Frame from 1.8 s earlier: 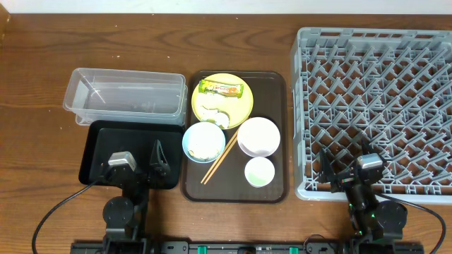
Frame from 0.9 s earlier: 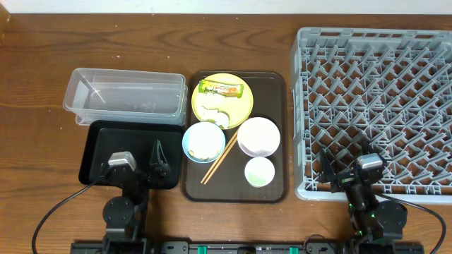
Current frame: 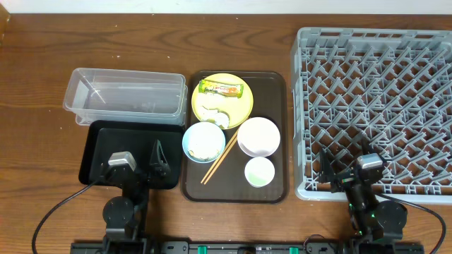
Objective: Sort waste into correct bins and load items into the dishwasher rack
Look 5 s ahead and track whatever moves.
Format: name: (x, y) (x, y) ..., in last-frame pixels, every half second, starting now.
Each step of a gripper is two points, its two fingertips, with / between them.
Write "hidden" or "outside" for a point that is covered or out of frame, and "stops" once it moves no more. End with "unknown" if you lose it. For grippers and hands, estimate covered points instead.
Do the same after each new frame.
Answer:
crumpled white tissue: (214, 116) (214, 116) (214, 116) (214, 116) (214, 116) (214, 116) hidden hidden hidden (167, 102) hidden
robot's left gripper: (124, 147)/(157, 142) (124, 147)/(157, 142) (128, 151)/(160, 144) (121, 141)/(155, 131) (134, 106)/(168, 98) (186, 87)/(218, 91) (205, 110)/(232, 117) (216, 115)/(223, 116) (213, 94)/(215, 95) (147, 81)/(162, 80) (173, 78)/(197, 74)
robot's right gripper: (321, 148)/(359, 140) (321, 148)/(359, 140) (329, 144)/(367, 141) (334, 126)/(373, 127) (329, 123)/(366, 124) stops

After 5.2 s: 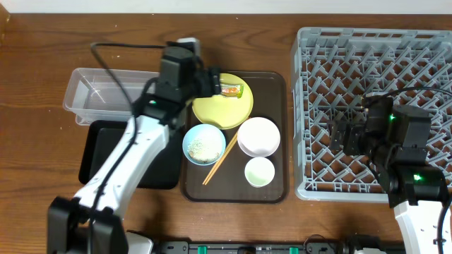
yellow-green snack wrapper: (221, 88) (221, 88) (221, 88) hidden hidden hidden (141, 102) stops
light blue bowl: (204, 145) (204, 145) (204, 145) (204, 145) (204, 145) (204, 145) (204, 145) (204, 145) (204, 145) (205, 146) (195, 149)
leftover rice: (203, 149) (203, 149) (203, 149) (203, 149) (203, 149) (203, 149) (203, 149) (203, 149) (203, 149) (204, 150) (194, 153)
robot's left gripper: (192, 71)/(220, 70) (205, 85)/(227, 105) (210, 81)/(227, 104) (214, 75)/(229, 98) (220, 91)/(221, 92) (216, 80)/(216, 81) (148, 82)/(158, 79) (158, 99)/(177, 94) (209, 137)/(228, 139) (226, 153)/(228, 153) (216, 148)/(217, 148)

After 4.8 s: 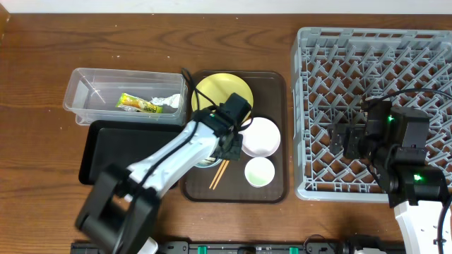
light blue bowl: (206, 147) (179, 151) (163, 149) (160, 142) (157, 140) (159, 141) (156, 137) (153, 133) (180, 142) (204, 146) (209, 147)
leftover rice: (205, 152) (177, 156) (157, 159) (151, 160) (150, 162) (150, 162) (150, 161) (150, 160) (150, 160) (149, 155) (148, 153)
robot's left gripper: (225, 150)/(226, 150) (194, 144)/(195, 144) (172, 147)/(173, 147) (154, 130)/(154, 129) (150, 128)/(150, 127) (150, 128)/(150, 127) (148, 124)/(148, 124) (148, 124)/(148, 124) (186, 139)/(186, 138) (220, 148)/(221, 148) (215, 148)/(230, 156)

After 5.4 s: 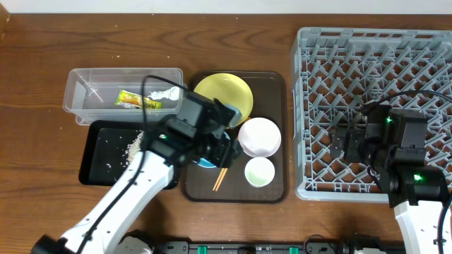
white cup: (259, 172) (255, 175) (251, 150) (263, 126) (278, 111) (298, 111) (318, 111) (347, 126) (368, 150) (364, 153) (364, 153)
robot's left gripper: (227, 143)/(243, 153) (245, 173)/(248, 175) (240, 145)/(241, 145) (253, 105)/(254, 105) (266, 123)/(266, 122) (268, 127)/(270, 125) (236, 125)/(252, 121) (188, 131)/(215, 130) (178, 132)/(207, 130) (176, 137)/(207, 135) (159, 152)/(192, 145)
robot's right gripper: (330, 133)/(367, 134) (330, 133)/(367, 134) (331, 125)/(369, 126) (293, 133)/(315, 120) (277, 134)/(284, 109) (277, 132)/(278, 116) (288, 122)/(299, 115) (353, 134)/(375, 138) (362, 151)/(385, 157) (349, 124)/(386, 134) (277, 103)/(303, 94)

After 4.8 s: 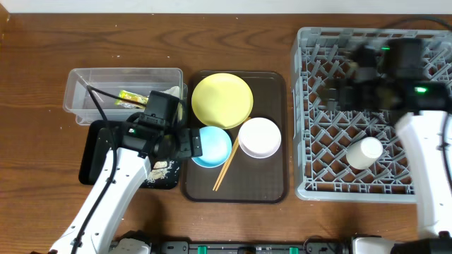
light blue bowl: (210, 147) (210, 147) (210, 147) (209, 146) (209, 146) (209, 146) (209, 146) (209, 146) (209, 146) (239, 106) (269, 66)
pale pink bowl: (259, 138) (259, 138) (258, 135) (299, 66) (332, 47) (343, 48) (320, 60) (315, 66) (314, 72) hidden hidden
wooden chopstick: (230, 153) (230, 153) (230, 152) (230, 152) (230, 152) (230, 152) (230, 152) (230, 152) (230, 152) (235, 154) (241, 155)
wooden chopstick: (233, 154) (233, 154) (232, 152) (232, 152) (232, 152) (232, 152) (232, 152) (232, 152) (232, 152) (240, 154) (247, 155)
robot's left gripper: (164, 150)/(197, 145) (157, 152)/(190, 145) (158, 152)/(190, 145) (157, 152)/(190, 144) (158, 152)/(190, 144) (158, 152)/(190, 144) (158, 152)/(190, 144) (148, 158)/(181, 148) (119, 165)/(150, 146) stops
robot's right gripper: (310, 92)/(339, 89) (259, 124)/(281, 113) (274, 127)/(274, 127) (318, 60)/(318, 60) (382, 29)/(382, 29) (354, 45)/(354, 45) (322, 74)/(339, 69) (286, 66)/(312, 61) (227, 129)/(246, 121) (234, 137)/(234, 137) (305, 55)/(305, 55)

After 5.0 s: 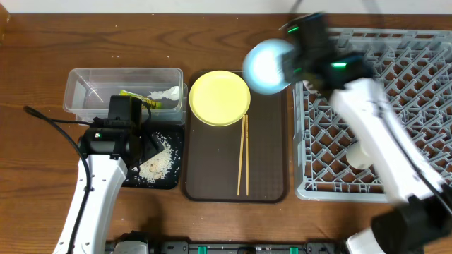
light blue bowl: (269, 66) (323, 60) (376, 53) hidden (350, 74) hidden (350, 74) stops
wooden chopstick: (247, 155) (247, 155) (247, 155) (247, 155) (247, 155) (247, 155) (248, 155) (248, 155) (260, 155) (278, 151) (312, 132)
robot's right gripper: (305, 55)/(305, 55) (419, 30)/(419, 30) (401, 50)/(401, 50) (358, 69)/(378, 63) (320, 53)/(349, 51) (251, 126)/(271, 121) (245, 150)/(263, 147) (248, 156)/(259, 153) (258, 156)/(258, 156) (275, 137)/(275, 137) (312, 134)/(313, 134)

